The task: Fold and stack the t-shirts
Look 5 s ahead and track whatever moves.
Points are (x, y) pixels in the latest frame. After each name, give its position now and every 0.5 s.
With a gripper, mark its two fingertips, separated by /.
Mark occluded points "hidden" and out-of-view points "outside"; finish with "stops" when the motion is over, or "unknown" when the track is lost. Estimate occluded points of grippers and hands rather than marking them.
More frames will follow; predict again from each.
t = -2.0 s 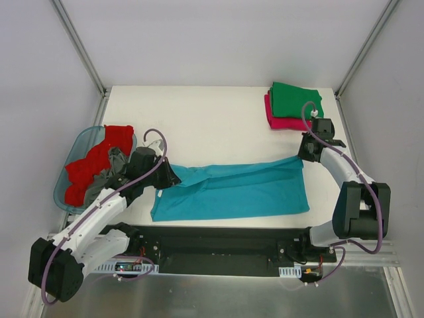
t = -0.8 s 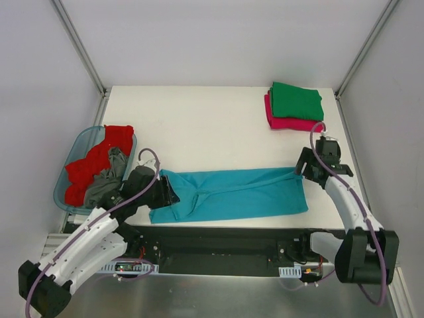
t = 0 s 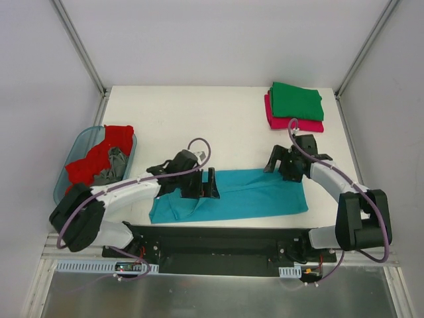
teal t-shirt: (231, 195) (232, 199) (232, 199) (232, 199) (232, 198) (230, 196) (228, 186) (225, 172) (218, 165) (215, 163) (213, 162)
robot's left gripper: (200, 197)/(219, 196) (206, 209)/(224, 210) (204, 200)/(222, 204) (210, 213)/(228, 217) (203, 203)/(222, 208) (178, 184)/(198, 176) (195, 153)/(213, 143) (220, 116)/(232, 102) (232, 108)/(242, 95) (232, 88)/(246, 88) (198, 80)/(217, 85)
robot's right gripper: (265, 170)/(283, 177) (288, 180)/(309, 189) (283, 171)/(303, 178) (270, 169)/(287, 176) (269, 170)/(286, 178) (266, 175)/(283, 183) (262, 187)/(279, 195) (233, 205)/(249, 206) (200, 217)/(217, 212) (209, 219)/(225, 210) (229, 206)/(244, 191)

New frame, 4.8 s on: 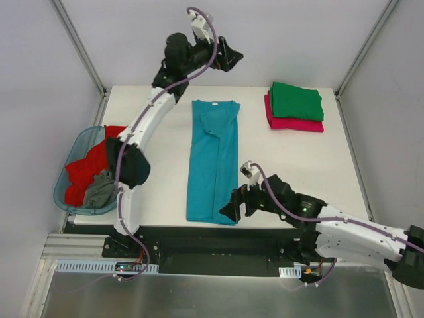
teal t-shirt: (213, 162) (213, 162) (213, 162) (213, 162) (213, 163) (213, 165) (213, 167) (213, 164) (213, 152) (212, 145) (212, 142)
robot's left gripper: (225, 47)/(242, 54) (183, 172)/(201, 172) (184, 212)/(199, 210) (188, 214)/(197, 213) (191, 218)/(191, 218) (189, 219)/(189, 219) (188, 219)/(189, 219) (191, 215)/(191, 215) (191, 178)/(192, 178) (193, 152)/(193, 152) (193, 144)/(193, 144)
robot's right gripper: (220, 210)/(235, 199) (235, 214)/(250, 198) (232, 228)/(246, 213) (230, 227)/(245, 214) (231, 226)/(244, 216) (229, 228)/(238, 220) (235, 229)/(236, 228) (233, 223)/(233, 223) (232, 181)/(232, 181) (236, 155)/(236, 155) (235, 148)/(235, 148)

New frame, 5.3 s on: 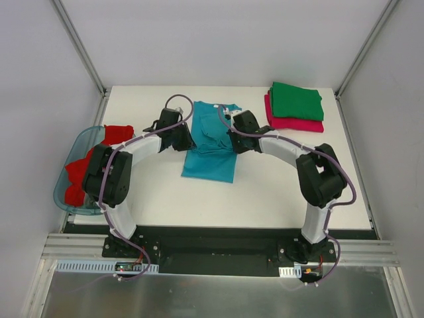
teal t-shirt: (212, 142) (212, 141) (213, 141) (213, 141) (213, 142) (214, 143) (212, 159) (210, 180) (209, 194) (214, 190) (220, 184)
robot's left gripper: (193, 146)/(196, 145) (177, 147)/(195, 141) (176, 173)/(190, 167) (187, 174)/(188, 174) (187, 174)/(187, 174) (187, 174)/(187, 174) (179, 174)/(179, 174) (172, 182)/(173, 182) (175, 178)/(175, 178) (188, 166)/(188, 166) (199, 158)/(199, 158)
robot's right gripper: (235, 150)/(235, 149) (229, 150)/(248, 143) (223, 186)/(240, 174) (225, 190)/(243, 180) (225, 185)/(239, 178) (228, 181)/(229, 181) (223, 197)/(223, 197) (222, 216)/(222, 216) (228, 205)/(228, 205) (238, 193)/(238, 193) (248, 184)/(248, 184)

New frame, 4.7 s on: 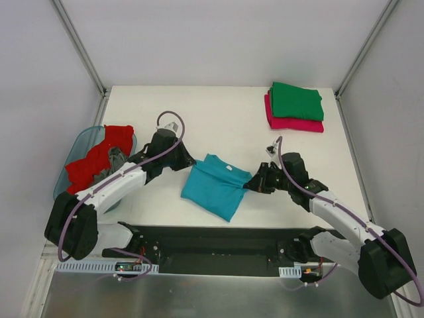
teal t-shirt: (217, 187) (223, 182) (224, 182) (224, 181) (223, 181) (223, 180) (223, 176) (236, 141) (263, 117) (272, 95) (284, 93)
robot's left gripper: (194, 161)/(194, 161) (196, 158)/(202, 156) (187, 157)/(206, 152) (194, 168)/(209, 165) (202, 172)/(202, 172) (200, 174)/(200, 174) (178, 173)/(197, 167) (154, 172)/(174, 164) (144, 176)/(165, 167) (136, 172)/(158, 161) (133, 172)/(155, 161)
robot's right gripper: (244, 186)/(244, 186) (251, 179)/(252, 180) (246, 172)/(264, 173) (242, 184)/(260, 188) (237, 179)/(252, 186) (234, 181)/(239, 183) (236, 171)/(237, 171) (246, 128)/(246, 128) (273, 103)/(273, 103) (281, 81)/(282, 81) (293, 82)/(294, 82)

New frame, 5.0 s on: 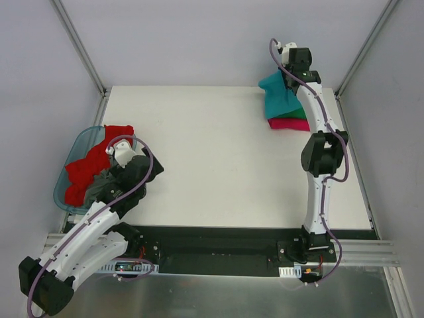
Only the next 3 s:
teal t-shirt: (284, 93) (293, 97) stops
robot's left gripper: (133, 172)/(155, 161) (135, 172)/(157, 161) (137, 169)/(159, 159) (137, 169)/(159, 159) (138, 170)/(160, 159) (143, 169)/(165, 160) (145, 168)/(166, 159)
robot's right gripper: (293, 82)/(294, 82) (306, 93)/(306, 93) (303, 92)/(313, 93) (305, 85)/(325, 88) (300, 78)/(318, 81) (296, 90)/(313, 94) (298, 79)/(319, 82)

